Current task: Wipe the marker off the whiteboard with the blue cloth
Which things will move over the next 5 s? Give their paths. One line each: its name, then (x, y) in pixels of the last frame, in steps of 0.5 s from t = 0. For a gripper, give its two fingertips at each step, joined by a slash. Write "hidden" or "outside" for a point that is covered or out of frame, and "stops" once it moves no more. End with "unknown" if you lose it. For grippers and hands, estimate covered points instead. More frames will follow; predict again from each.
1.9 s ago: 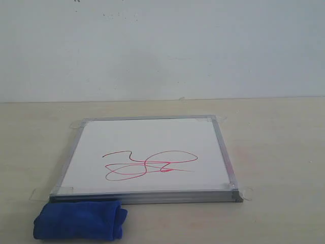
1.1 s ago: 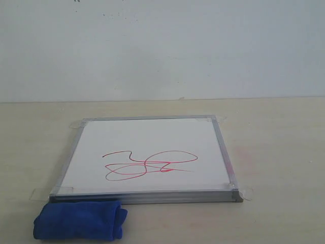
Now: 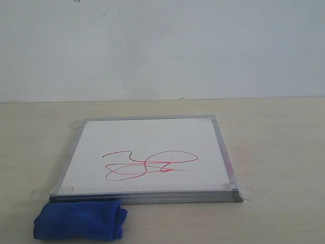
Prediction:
blue cloth: (80, 221) (80, 221) (80, 221) (80, 221) (80, 221) (80, 221) (80, 221) (80, 221) (80, 221) (81, 214) (84, 184)
robot's right gripper: outside outside outside outside (182, 128)/(182, 128) (96, 175)/(96, 175) (49, 239)/(56, 209) (62, 235)/(67, 206) (64, 239)/(70, 210) (65, 239)/(70, 214) (70, 228)/(71, 220)

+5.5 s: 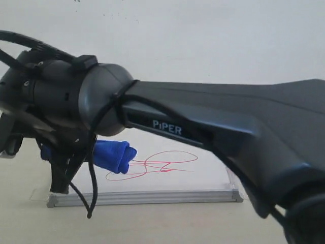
blue cloth: (88, 153) (88, 130) (89, 138) (101, 156) (122, 154) (108, 154) (104, 152) (97, 155) (129, 147) (126, 158) (118, 165)
robot's right gripper: (75, 157)/(77, 149) (92, 114)/(98, 111) (79, 134)/(85, 132) (87, 153)/(92, 150) (109, 151)/(114, 148) (115, 147)/(119, 143) (95, 149)/(99, 146) (88, 149)/(93, 146) (106, 148)/(111, 145) (105, 166)/(108, 161) (110, 166)/(113, 162)

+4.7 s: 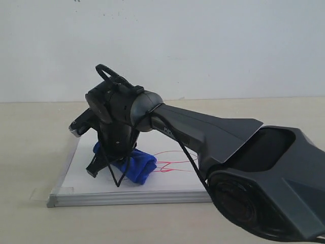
blue cloth: (125, 162) (107, 172) (116, 175) (137, 173) (134, 173) (134, 167) (148, 156) (159, 162) (155, 169) (170, 163) (195, 155)
robot's right gripper: (117, 161)/(121, 156) (98, 177)/(102, 172) (93, 186)/(96, 181) (131, 174)/(134, 169) (123, 180)/(126, 175) (118, 170)/(121, 165) (107, 167)/(111, 163) (168, 152)/(171, 148) (137, 178)/(139, 173) (149, 167)/(151, 162) (194, 140)/(198, 137)

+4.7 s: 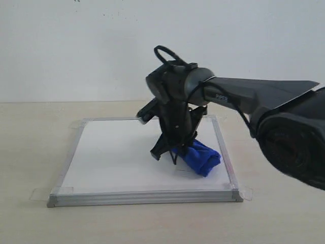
blue cloth: (194, 153) (195, 157) (152, 155) (219, 145) (160, 168) (204, 151) (195, 165) (186, 173) (167, 172) (172, 168) (168, 167)
robot's right gripper: (177, 151)/(180, 147) (177, 151)/(181, 148) (138, 150)/(142, 148) (203, 137)/(206, 134) (147, 170)/(149, 166) (187, 147)/(191, 144) (182, 155)/(186, 152) (160, 186)/(164, 182) (183, 167)/(187, 164) (168, 163)/(173, 161) (140, 160)/(145, 159)

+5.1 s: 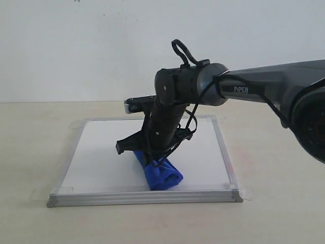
blue cloth: (158, 167) (235, 140) (259, 141) (248, 150) (243, 151) (243, 151) (244, 152) (246, 154) (245, 155) stops
robot's right gripper: (139, 159)/(144, 158) (216, 117)/(221, 116) (243, 128)/(249, 127) (230, 136)/(235, 135) (228, 137)/(233, 136) (228, 137)/(234, 137) (231, 139)/(236, 138) (229, 143)/(234, 143) (227, 144)/(232, 144) (216, 141)/(240, 140) (229, 126)/(230, 126)

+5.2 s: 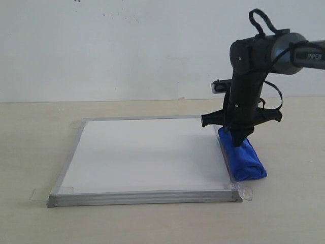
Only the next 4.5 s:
robot's right gripper: (229, 137)/(229, 137) (233, 149)/(233, 149) (244, 114)/(244, 114) (290, 127)/(290, 127) outside outside outside outside outside outside

